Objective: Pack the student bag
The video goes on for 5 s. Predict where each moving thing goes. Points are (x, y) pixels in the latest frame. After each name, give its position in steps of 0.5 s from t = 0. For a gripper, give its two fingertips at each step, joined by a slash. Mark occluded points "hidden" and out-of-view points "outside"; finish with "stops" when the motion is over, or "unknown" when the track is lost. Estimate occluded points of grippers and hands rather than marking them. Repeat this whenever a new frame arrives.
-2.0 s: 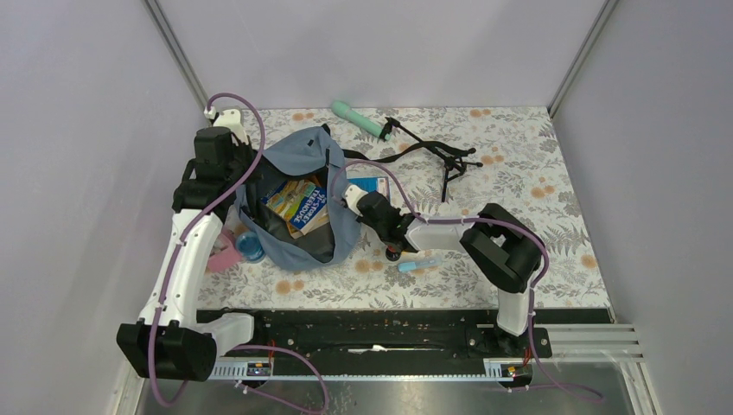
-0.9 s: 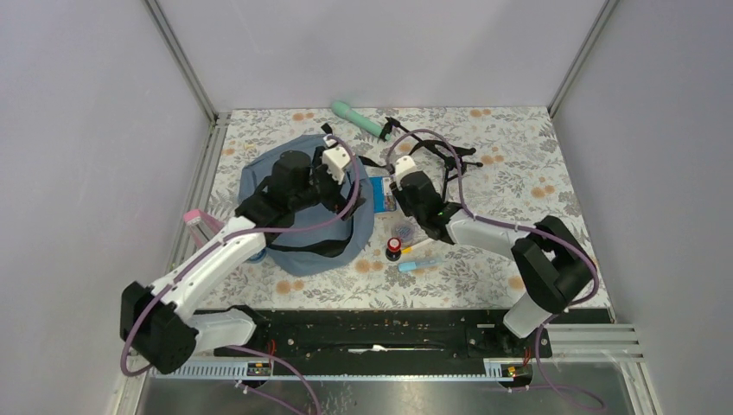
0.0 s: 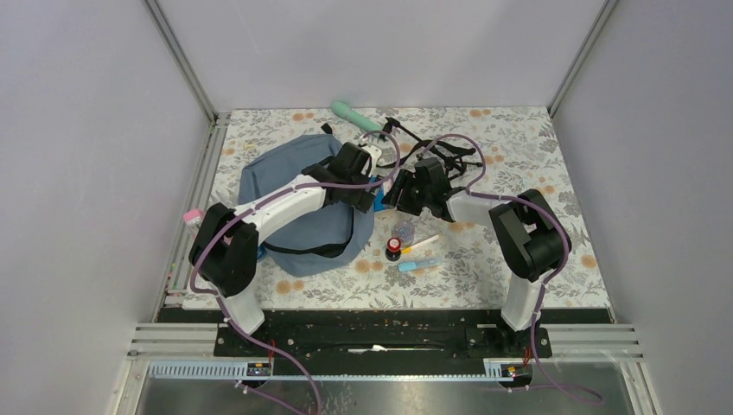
blue paperback book: (372, 194) (372, 194) (373, 191) (382, 177) (385, 171) (374, 186) (367, 199) (370, 199) (367, 199) (368, 219) (374, 237)
robot's left gripper: (342, 190)/(366, 203) (350, 197)/(360, 200) (357, 201)/(362, 203) (340, 172)/(365, 181) (323, 157)/(353, 176) (321, 161)/(345, 183) (341, 177)/(356, 201) (358, 197)/(361, 207) (356, 203)/(357, 207) (360, 224)/(361, 228) (364, 238)/(364, 242)
robot's right gripper: (382, 201)/(395, 207) (375, 196)/(386, 203) (385, 202)/(385, 202) (394, 182)/(394, 182) (393, 160)/(393, 160) (395, 181)/(395, 181) (391, 201)/(391, 201) (392, 202)/(392, 202) (409, 185)/(427, 160) (394, 197)/(409, 173) (383, 228)/(387, 202)

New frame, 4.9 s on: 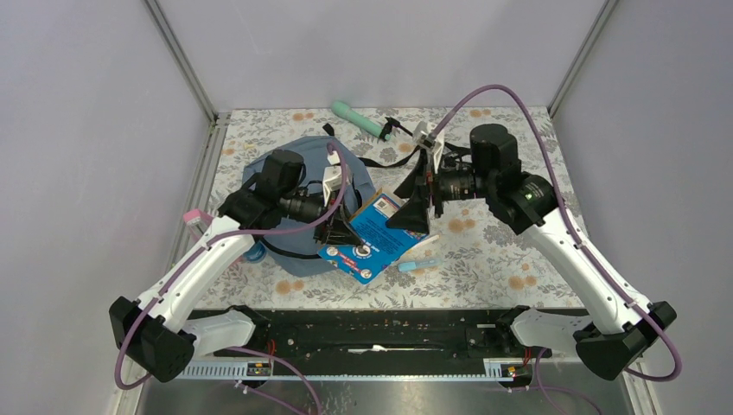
blue paperback book: (374, 237) (374, 237) (378, 236) (412, 196) (425, 189) (425, 187) (425, 187) (425, 187) (414, 199) (402, 212) (389, 225)
robot's left gripper: (364, 237)/(364, 242) (363, 239)/(363, 243) (363, 232)/(363, 244) (333, 217)/(351, 244) (322, 236)/(341, 259) (310, 233)/(331, 254) (315, 238)/(333, 256) (316, 240)/(333, 259) (311, 233)/(312, 234) (313, 185)/(314, 185) (317, 184)/(317, 185)
robot's right gripper: (386, 223)/(391, 197) (384, 239)/(386, 226) (387, 230)/(389, 225) (423, 194)/(427, 193) (441, 187)/(445, 187) (440, 186)/(443, 187) (439, 187)/(443, 188) (440, 186)/(443, 187) (438, 192)/(442, 193) (433, 211)/(435, 212) (404, 225)/(406, 228)

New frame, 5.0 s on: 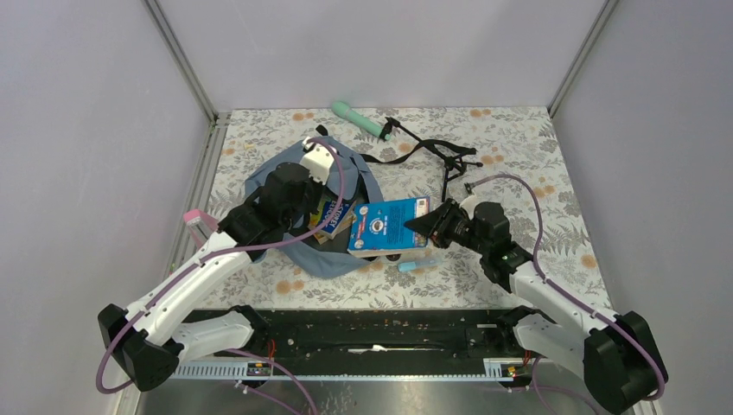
blue paperback book: (388, 226) (380, 215) (363, 212) (348, 215) (329, 210) (320, 208) (322, 209) (325, 210) hidden hidden hidden
robot's left gripper: (317, 184)/(318, 184) (320, 187)/(321, 187) (321, 189)/(321, 190) (322, 190)/(322, 191) (325, 191)/(325, 192) (327, 193)/(327, 193) (328, 193)/(328, 193) (332, 195)/(332, 196) (321, 181)/(351, 204) (275, 201)/(305, 199) (244, 202)/(277, 195)
robot's right gripper: (405, 224)/(407, 227) (396, 213)/(398, 217) (372, 209)/(374, 213) (357, 215)/(360, 219) (334, 208)/(338, 211) (324, 206)/(338, 212) (345, 211)/(368, 214) (370, 207)/(396, 208) (400, 204)/(434, 201) (348, 213)/(370, 203) (286, 241)/(301, 232)

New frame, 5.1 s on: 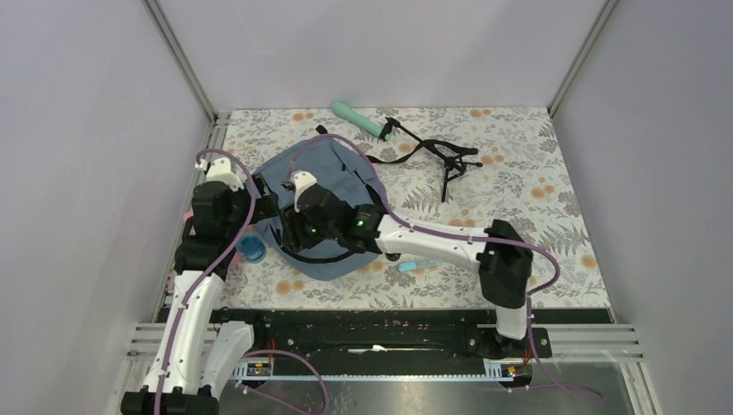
robot's left gripper: (243, 203)/(276, 195) (229, 206)/(263, 195) (223, 211)/(258, 198) (221, 210)/(255, 197) (221, 210)/(255, 197) (222, 210)/(256, 197) (223, 210)/(257, 197) (234, 210)/(266, 199) (259, 216)/(279, 208) (273, 224)/(286, 220) (278, 222)/(279, 222)
robot's right gripper: (283, 242)/(297, 233) (270, 244)/(281, 237) (272, 245)/(284, 240) (282, 229)/(295, 225) (278, 236)/(290, 232) (275, 241)/(285, 239) (278, 242)/(278, 242) (281, 238)/(281, 238) (287, 239)/(287, 239) (288, 237)/(288, 237) (295, 239)/(295, 239)

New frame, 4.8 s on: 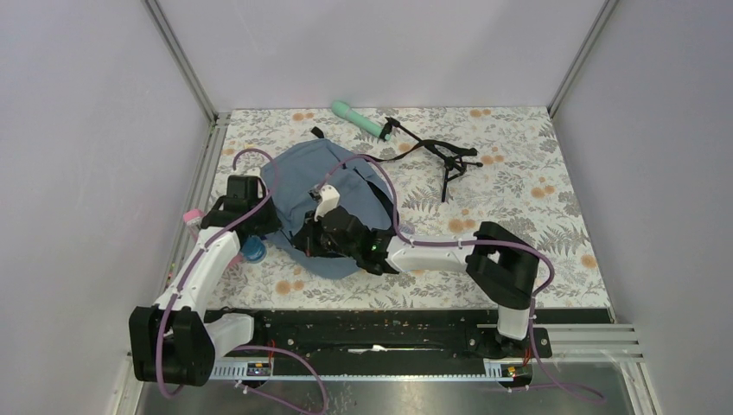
robot's left gripper: (280, 224)/(280, 224) (277, 219)/(277, 219) (274, 219)/(274, 219) (266, 219)/(266, 219) (267, 218)/(267, 218) (267, 218)/(268, 218) (271, 215)/(271, 215) (273, 217)/(273, 217) (270, 218)/(271, 218) (266, 218)/(266, 218) (252, 216)/(268, 209)
robot's right gripper: (292, 240)/(292, 240) (301, 237)/(301, 237) (312, 237)/(312, 237) (312, 230)/(312, 230) (292, 236)/(309, 225) (294, 237)/(296, 236) (308, 230)/(308, 230) (317, 238)/(317, 238) (326, 241)/(326, 241) (334, 243)/(334, 243) (340, 247)/(340, 247)

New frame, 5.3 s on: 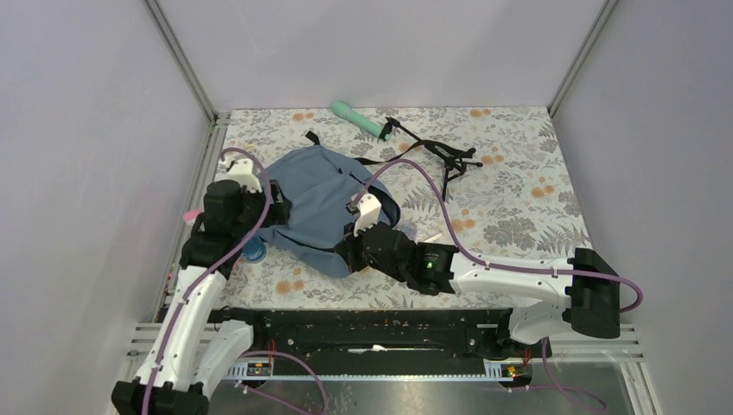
robot's left gripper: (263, 204)/(290, 202) (296, 217)/(319, 235) (305, 235)/(325, 258) (314, 237)/(329, 258) (319, 236)/(334, 258) (325, 244)/(330, 250) (328, 242)/(329, 242) (329, 237)/(330, 237) (319, 233)/(320, 233) (309, 232)/(311, 233) (327, 228)/(346, 252)
robot's right gripper: (335, 247)/(335, 247) (337, 244)/(337, 244) (337, 241)/(337, 241) (337, 241)/(337, 241) (338, 241)/(338, 241) (338, 241)/(338, 241) (353, 233)/(353, 233) (366, 226)/(366, 226) (383, 214)/(383, 214) (388, 210)/(388, 210) (373, 225)/(373, 225)

